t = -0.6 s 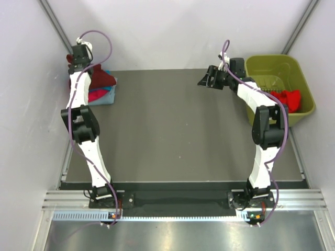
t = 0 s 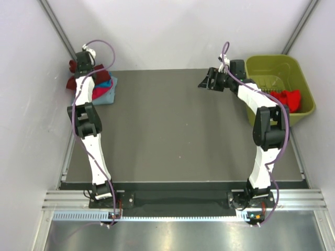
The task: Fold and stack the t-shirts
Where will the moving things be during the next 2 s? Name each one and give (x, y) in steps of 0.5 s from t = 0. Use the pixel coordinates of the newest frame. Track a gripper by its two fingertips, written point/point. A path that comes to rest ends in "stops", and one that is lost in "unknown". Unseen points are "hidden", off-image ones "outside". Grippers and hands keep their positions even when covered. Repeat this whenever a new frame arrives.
robot's left gripper: (76, 74)/(78, 75) (74, 70)/(84, 72) (112, 49)/(129, 54) (136, 78)/(154, 79) (139, 75)/(157, 75)
robot's right gripper: (198, 87)/(207, 88) (198, 86)/(207, 88) (197, 87)/(205, 88) (209, 74)/(226, 74) (222, 82)/(242, 81)

